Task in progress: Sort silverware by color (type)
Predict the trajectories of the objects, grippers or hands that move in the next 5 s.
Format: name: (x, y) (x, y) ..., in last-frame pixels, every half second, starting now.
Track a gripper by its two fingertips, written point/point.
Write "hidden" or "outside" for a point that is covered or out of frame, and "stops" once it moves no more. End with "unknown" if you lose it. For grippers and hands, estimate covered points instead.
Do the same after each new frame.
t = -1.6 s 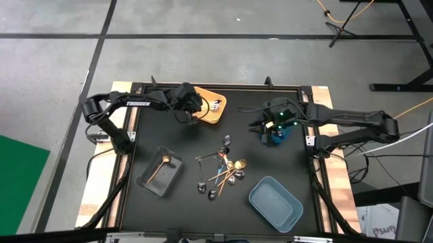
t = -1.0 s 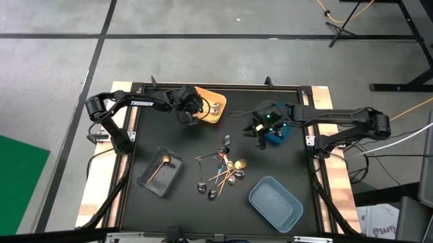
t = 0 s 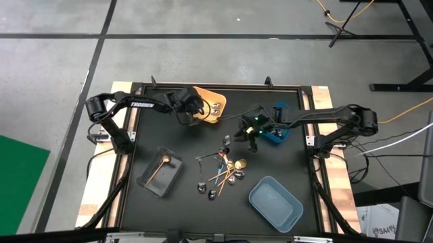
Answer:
dark silver spoon: (213, 154) (213, 154) (213, 154) (213, 154) (213, 154) (213, 154) (213, 154) (213, 154) (213, 154) (216, 151) (223, 151)
left gripper: (198, 110)/(198, 103) (200, 110)/(200, 102) (202, 111)/(201, 104) (203, 122)/(203, 115) (205, 132)/(205, 126) (204, 138)/(204, 132) (202, 140)/(202, 135) (199, 143)/(200, 137) (198, 144)/(198, 138) (195, 144)/(195, 138) (191, 143)/(192, 138)
right gripper: (233, 135)/(234, 140) (233, 135)/(233, 140) (230, 136)/(231, 141) (223, 139)/(224, 146) (215, 143)/(217, 150) (213, 146)/(215, 153) (215, 147)/(216, 154) (216, 149)/(218, 155) (218, 151)/(219, 155) (219, 150)/(220, 152) (226, 150)/(227, 152)

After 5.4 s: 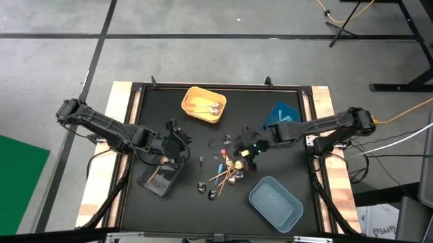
dark silver spoon: (231, 157) (246, 178) (265, 195) (275, 199) (274, 201) (274, 202) stops
left gripper: (191, 143)/(192, 138) (192, 143)/(193, 138) (192, 143)/(193, 138) (193, 143)/(194, 138) (195, 144)/(196, 139) (197, 145)/(198, 141) (200, 146)/(200, 142) (204, 154)/(205, 148) (209, 161)/(210, 155) stops
right gripper: (235, 156)/(235, 159) (250, 177)/(250, 180) (268, 194)/(267, 197) (277, 198)/(276, 201) (277, 200)/(276, 203) (276, 202)/(275, 205) (276, 203)/(275, 207) (270, 196)/(268, 201) (264, 189)/(262, 195) (250, 171)/(250, 178) (235, 152)/(238, 158)

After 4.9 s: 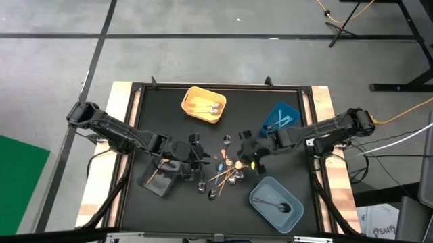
silver spoon: (226, 149) (226, 149) (226, 149) (226, 149) (226, 149) (227, 149) (227, 148) (229, 147) (235, 144) (242, 158) (254, 180)
right gripper: (238, 155)/(240, 161) (225, 140)/(227, 146) (223, 144)/(229, 149) (224, 145)/(229, 149) (225, 146)/(229, 149) (226, 146)/(229, 149) (228, 146)/(230, 148) (230, 145)/(232, 147) (237, 142)/(237, 144) (245, 157)/(245, 159) (257, 179)/(257, 182)

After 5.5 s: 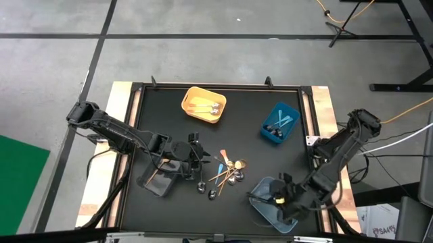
silver spoon: (266, 201) (269, 200) (269, 201) (270, 203) (271, 207) (271, 210) stops
left gripper: (210, 162)/(211, 155) (210, 162)/(211, 155) (210, 162)/(211, 155) (210, 162)/(211, 155) (210, 162)/(211, 155) (210, 162)/(211, 155) (211, 162)/(212, 155) (216, 163)/(217, 156) (221, 163)/(222, 155) (226, 166)/(228, 158) (223, 171)/(225, 163)
right gripper: (270, 201)/(269, 204) (273, 201)/(272, 203) (273, 202)/(272, 205) (274, 205)/(273, 207) (275, 207)/(273, 210) (276, 207)/(272, 212) (276, 206)/(272, 213) (275, 202)/(271, 209) (267, 186)/(264, 193) (258, 166)/(256, 173) (253, 154)/(252, 160)

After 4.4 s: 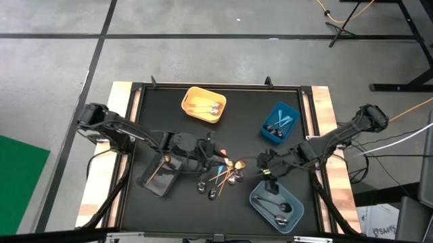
gold spoon: (226, 171) (226, 171) (226, 171) (226, 171) (226, 171) (226, 171) (227, 171) (223, 165) (189, 159) (180, 164) (171, 168)
left gripper: (226, 165)/(228, 157) (224, 170)/(226, 162) (221, 175)/(224, 166) (220, 178)/(221, 169) (220, 176)/(220, 170) (219, 175)/(220, 171) (219, 174)/(219, 171) (216, 168)/(216, 165) (183, 163)/(182, 160) (175, 167)/(174, 164) (168, 171)/(166, 169)
right gripper: (259, 169)/(257, 175) (254, 156)/(253, 162) (250, 143)/(249, 149) (247, 139)/(247, 144) stops

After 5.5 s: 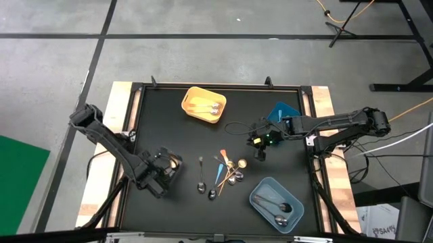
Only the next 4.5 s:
left gripper: (160, 175)/(158, 173) (160, 176)/(158, 174) (161, 177)/(157, 173) (162, 178)/(157, 173) (162, 177)/(158, 172) (165, 172)/(161, 168) (175, 169)/(172, 163) (195, 160)/(194, 155) (207, 155)/(206, 149) (216, 159)/(216, 151)

